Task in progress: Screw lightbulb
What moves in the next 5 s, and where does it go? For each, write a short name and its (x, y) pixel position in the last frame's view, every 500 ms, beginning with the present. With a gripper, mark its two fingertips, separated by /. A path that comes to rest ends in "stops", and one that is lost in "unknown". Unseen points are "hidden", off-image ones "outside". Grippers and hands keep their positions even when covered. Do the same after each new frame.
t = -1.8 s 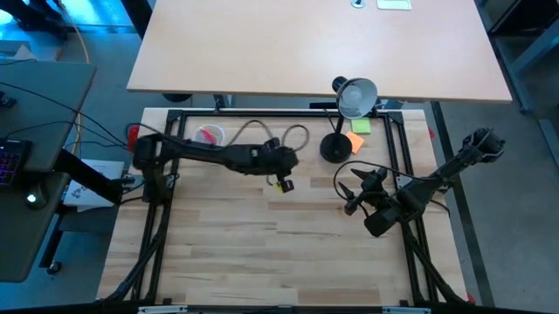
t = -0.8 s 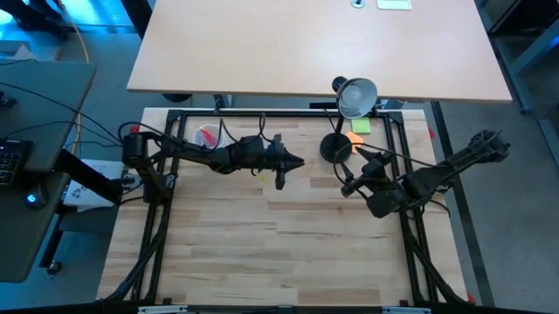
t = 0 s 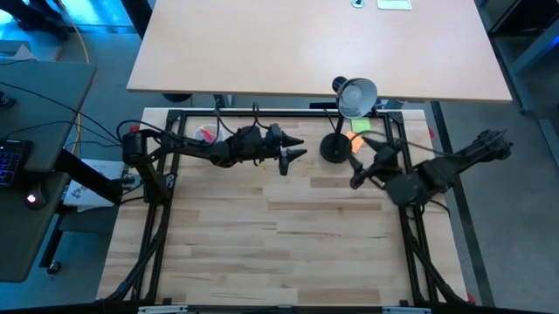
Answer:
black desk lamp: (348, 120) (348, 120) (348, 119) (348, 117) (349, 119) (352, 127) (354, 136) (339, 148) (334, 152) stops
white lightbulb: (352, 95) (352, 95) (352, 94) (353, 91) (354, 94) (359, 109) (365, 123) (346, 137) (340, 142) stops
robot's left gripper: (304, 141)/(307, 150) (304, 138)/(308, 148) (332, 111)/(339, 120) (341, 104)/(348, 113) (343, 100)/(347, 104) (349, 107)/(349, 108) (352, 123)/(353, 125) (334, 138)/(334, 140) (327, 145)/(328, 147) stops
robot's right gripper: (345, 151)/(360, 138) (345, 156)/(358, 141) (344, 163)/(356, 147) (345, 170)/(355, 153) (345, 168)/(356, 152) (346, 173)/(356, 156) (351, 179)/(360, 161) (350, 186)/(359, 168) (335, 183)/(341, 163) (347, 180)/(342, 162) (340, 161)/(339, 147)

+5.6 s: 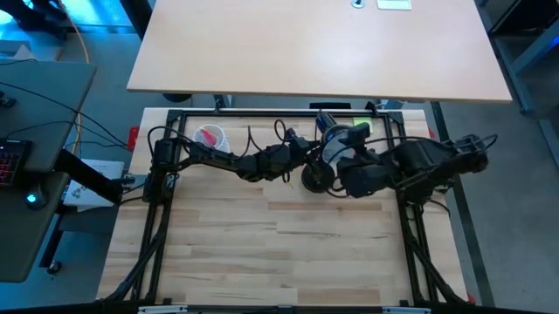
robot's right gripper: (342, 159)/(340, 142) (339, 152)/(335, 137) (339, 146)/(331, 134) (331, 141)/(337, 125) (329, 150)/(336, 132) (346, 158)/(336, 148) (344, 145)/(332, 138) (344, 142)/(333, 132) (328, 145)/(334, 128) (330, 153)/(335, 136) (347, 163)/(341, 149)

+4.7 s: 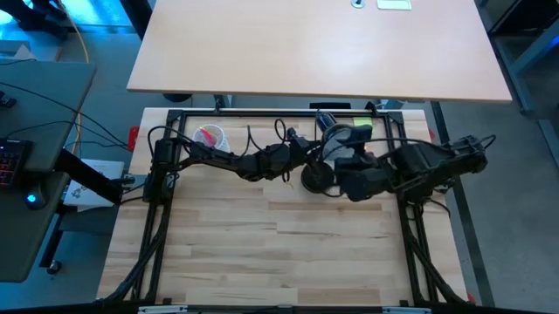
robot's left gripper: (326, 142)/(327, 144) (325, 141)/(327, 143) (326, 142)/(327, 144) (325, 141)/(327, 143) (325, 141)/(327, 143) (317, 143)/(322, 151) (302, 144)/(308, 155) (285, 149)/(292, 160) (296, 149)/(298, 160) (308, 129)/(309, 139) (309, 123)/(311, 132)
robot's right gripper: (335, 158)/(337, 140) (349, 151)/(340, 142) (340, 146)/(331, 138) (332, 140)/(338, 125) (337, 144)/(351, 130) (351, 160)/(364, 146) (350, 163)/(364, 151) (351, 167)/(364, 154) (353, 177)/(364, 166) (342, 175)/(351, 160) (338, 152)/(350, 137)

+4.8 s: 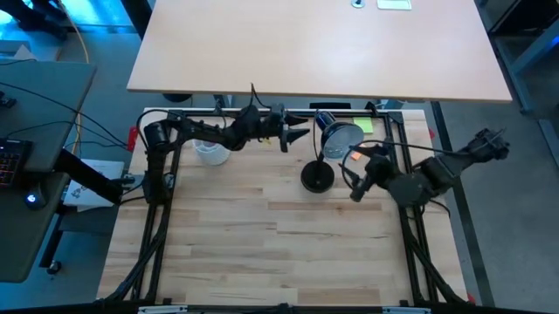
robot's right gripper: (339, 164)/(349, 148) (337, 149)/(351, 130) (331, 144)/(345, 125) (331, 147)/(341, 127) (339, 143)/(337, 128) (339, 149)/(337, 134) (339, 150)/(339, 132) (337, 156)/(338, 137) (338, 152)/(355, 136) (334, 140)/(353, 127) (338, 141)/(351, 121)

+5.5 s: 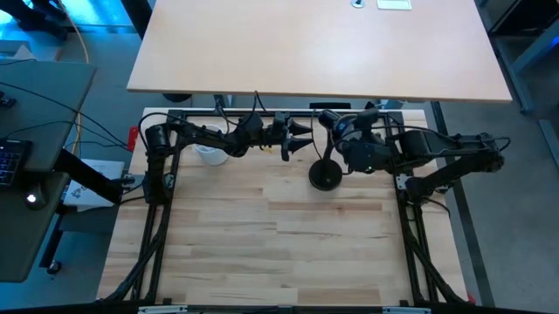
robot's right gripper: (349, 137)/(349, 119) (346, 140)/(357, 121) (343, 151)/(358, 139) (342, 138)/(358, 131) (335, 137)/(351, 126) (348, 137)/(349, 118) (346, 140)/(352, 121) (346, 145)/(362, 131) (340, 136)/(357, 129) (336, 134)/(352, 124) (342, 137)/(350, 117)

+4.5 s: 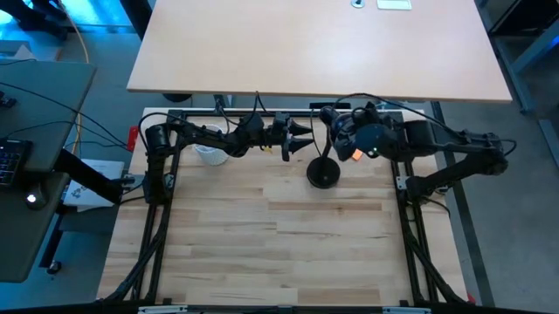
robot's right gripper: (336, 134)/(352, 124) (342, 137)/(350, 117) (349, 134)/(352, 116) (346, 146)/(357, 128) (345, 141)/(361, 131) (339, 129)/(356, 121) (342, 133)/(354, 116) (354, 129)/(354, 112) (350, 143)/(357, 124) (353, 133)/(370, 123) (347, 135)/(362, 124)

